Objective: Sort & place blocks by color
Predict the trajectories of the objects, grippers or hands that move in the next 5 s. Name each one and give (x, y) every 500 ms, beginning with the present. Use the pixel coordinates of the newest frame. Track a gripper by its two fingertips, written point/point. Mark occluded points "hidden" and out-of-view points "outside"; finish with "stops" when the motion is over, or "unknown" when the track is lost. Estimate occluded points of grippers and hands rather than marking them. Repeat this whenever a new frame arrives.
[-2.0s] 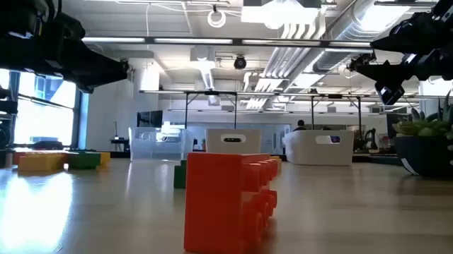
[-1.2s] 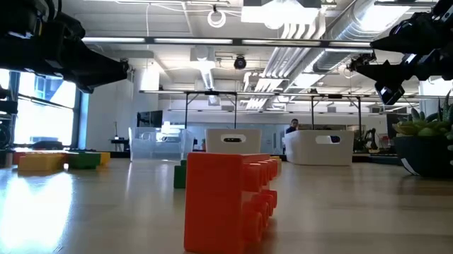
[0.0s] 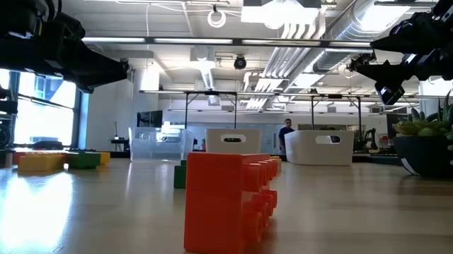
robot's left gripper: (127, 76)/(123, 68) (127, 76)/(123, 68) (127, 76)/(123, 68) (127, 76)/(123, 68) (127, 76)/(124, 68) (128, 67)/(126, 57) (124, 13)/outside (143, 22)/(138, 6) (152, 41)/(146, 29) (138, 63)/(119, 58) (120, 110)/(98, 110)

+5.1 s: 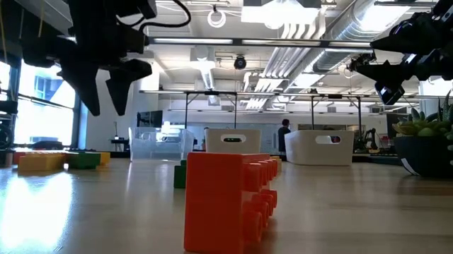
green block: (84, 161) (83, 160) (83, 158) (82, 158) (81, 159) (86, 149) (153, 119) (164, 114) (166, 138) (166, 143) (166, 148)
robot's left gripper: (119, 116)/(97, 117) (107, 134)/(80, 135) (102, 149)/(76, 152) (96, 160)/(69, 163) (86, 162)/(77, 163) (96, 153)/(89, 153) (162, 120)/(160, 121) (166, 116)/(167, 117) (164, 134)/(166, 134) (165, 139)/(169, 140) (170, 131)/(175, 132)
robot's right gripper: (370, 48)/(357, 69) (370, 48)/(357, 69) (370, 48)/(357, 69) (370, 48)/(357, 69) (370, 48)/(357, 69) (370, 48)/(357, 69) (369, 48)/(356, 69) (367, 45)/(357, 69) (350, 52)/(348, 75) (349, 49)/(347, 72) (353, 28)/(347, 51)

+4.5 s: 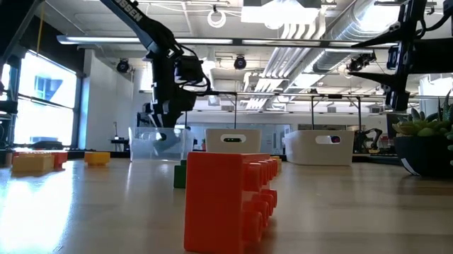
green block: (166, 143) (166, 148) (166, 152) stops
red block: hidden hidden hidden hidden hidden hidden hidden hidden hidden (426, 161) (360, 123)
robot's left gripper: (165, 139)/(169, 140) (170, 131)/(175, 132) (187, 101)/(192, 98) (190, 96)/(194, 93) stops
robot's right gripper: (349, 49)/(347, 72) (353, 28)/(347, 51) (341, 22)/(341, 44) (351, 15)/(351, 45) (404, 5)/(396, 43) outside outside outside outside outside (341, 117)/(344, 122)

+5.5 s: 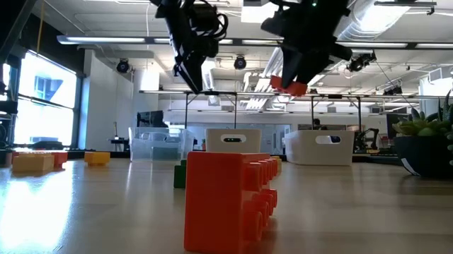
red block: (289, 86) (301, 94) (313, 113) (320, 135) (322, 142) hidden hidden hidden hidden hidden hidden
robot's left gripper: (198, 93)/(200, 90) (195, 93)/(197, 90) (195, 93)/(198, 90) (194, 94)/(199, 90) (191, 94)/(196, 91) (183, 94)/(186, 91) (161, 92)/(163, 89) (126, 97)/(134, 95) (108, 122)/(118, 121) (107, 125)/(117, 126) (103, 137)/(116, 139)
robot's right gripper: (285, 89)/(293, 90) (299, 98)/(306, 97) (314, 117)/(319, 116) (319, 145)/(323, 143) (320, 148)/(324, 145) (321, 147)/(325, 144) (316, 129)/(321, 127) (314, 124)/(318, 123) stops

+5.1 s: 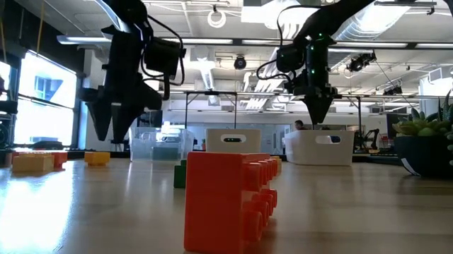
small yellow block: (97, 159) (97, 159) (104, 155) (140, 134) (176, 114) (207, 102) (214, 124) hidden hidden hidden hidden
robot's left gripper: (101, 140)/(115, 144) (93, 151)/(107, 156) (88, 160)/(98, 166) (97, 159)/(101, 161) (163, 125)/(168, 123) (213, 99)/(217, 95) (216, 130)/(220, 127) (217, 136)/(224, 131) (217, 126)/(224, 118) (179, 106)/(184, 96) (148, 73)/(153, 56)
robot's right gripper: (315, 125)/(320, 124) (315, 125)/(320, 124) (313, 125)/(318, 124) (318, 125)/(324, 124) (307, 118)/(316, 121) (292, 99)/(302, 104) (279, 93)/(290, 98) (273, 86)/(286, 93) (250, 63)/(262, 75) (228, 35)/(237, 50) (222, 20)/(229, 38)

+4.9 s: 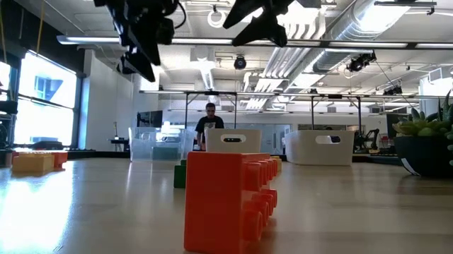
red block: hidden hidden hidden hidden hidden hidden hidden (221, 113) (249, 117) (283, 122) (304, 125)
robot's left gripper: (153, 80)/(157, 65) (129, 50)/(133, 27) (116, 41)/(119, 16) (119, 43)/(123, 20) (123, 46)/(127, 25) (126, 51)/(129, 34) (128, 66)/(133, 56) (131, 73)/(136, 66) (131, 75)/(136, 69) (129, 76)/(140, 68) (124, 76)/(141, 69)
robot's right gripper: (224, 27)/(231, 42) (220, 8)/(225, 27) (211, 45)/(219, 62) (209, 109)/(217, 116) (215, 160)/(224, 159) (219, 173)/(226, 171) (217, 168)/(223, 169) (218, 119)/(224, 121) (261, 119)/(267, 119) (295, 125)/(300, 123) (312, 130)/(315, 129)

